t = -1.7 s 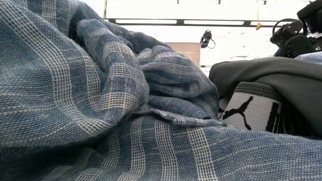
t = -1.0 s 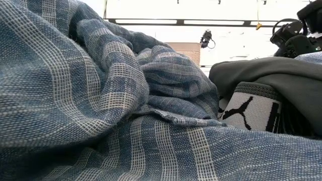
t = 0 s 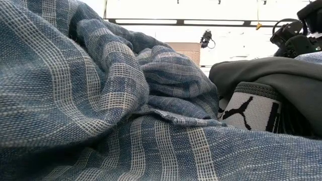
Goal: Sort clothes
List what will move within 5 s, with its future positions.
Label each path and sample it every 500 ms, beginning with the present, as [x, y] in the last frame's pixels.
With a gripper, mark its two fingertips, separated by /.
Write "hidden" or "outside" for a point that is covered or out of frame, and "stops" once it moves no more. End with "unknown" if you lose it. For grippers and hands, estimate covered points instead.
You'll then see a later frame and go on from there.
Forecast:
robot's right gripper: [250, 76]/[248, 78] [250, 76]/[248, 78] [250, 76]/[248, 78] [249, 76]/[248, 78] [249, 75]/[248, 77] [245, 63]/[244, 65] [243, 63]/[242, 64] [241, 89]/[238, 89] [240, 109]/[238, 109] [243, 92]/[243, 92] [247, 85]/[247, 86]

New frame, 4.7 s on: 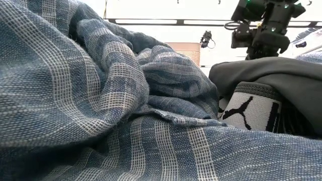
gray sock with blue patch: hidden hidden hidden hidden hidden [218, 46] [198, 42] [179, 39] [165, 37] hidden hidden
robot's right gripper: [247, 85]/[246, 85] [249, 85]/[248, 86] [237, 88]/[234, 88] [229, 100]/[229, 100] [213, 62]/[213, 62] [208, 27]/[208, 27] [179, 11]/[179, 11] [161, 31]/[162, 32] [163, 27]/[166, 28] [170, 41]/[173, 44] [171, 41]/[175, 44]

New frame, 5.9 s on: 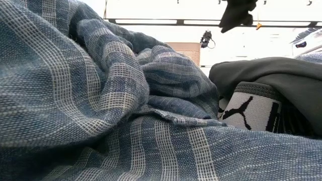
pale blue garment: [308, 68] [308, 68] [308, 68] [308, 68] [308, 68] hidden hidden [287, 57] [248, 35] [206, 20] [173, 11]
robot's right gripper: [221, 28]/[223, 33] [236, 50]/[239, 54] [258, 66]/[262, 71] outside/[318, 70] outside outside [310, 108]/[310, 108] [271, 52]/[271, 53] [233, 9]/[233, 10] outside outside

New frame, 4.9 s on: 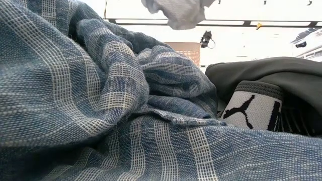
pale blue garment: [178, 9] [154, 20] hidden hidden hidden hidden hidden hidden hidden hidden hidden
robot's left gripper: [80, 41]/[80, 41] [80, 41]/[80, 41] [80, 41]/[80, 41] [80, 41]/[80, 41] [80, 41]/[80, 41] [80, 47]/[80, 47] [77, 27]/[77, 27] [78, 18]/[78, 18] [94, 12]/[93, 9] [103, 11]/outside [113, 23]/[109, 10]
robot's right gripper: outside outside [151, 35]/[152, 36] [148, 56]/[152, 59] [154, 32]/[159, 37] [184, 13]/[187, 19] [214, 6]/[216, 11] [238, 40]/[240, 46] [230, 63]/[232, 70] stops

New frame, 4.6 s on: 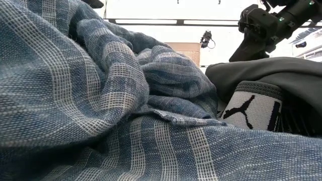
blue plaid shirt: [118, 107] [118, 107] [118, 107] [119, 105] [120, 101] [130, 99] [128, 87] [122, 73] [122, 80] stops
robot's left gripper: [103, 9]/outside [120, 23]/[115, 12] [138, 54]/[136, 45] [138, 64]/[138, 63] outside outside outside outside outside outside outside
robot's right gripper: [230, 63]/[231, 69] [229, 62]/[231, 69] [230, 63]/[231, 69] [236, 70]/[237, 76] [231, 63]/[232, 70] stops

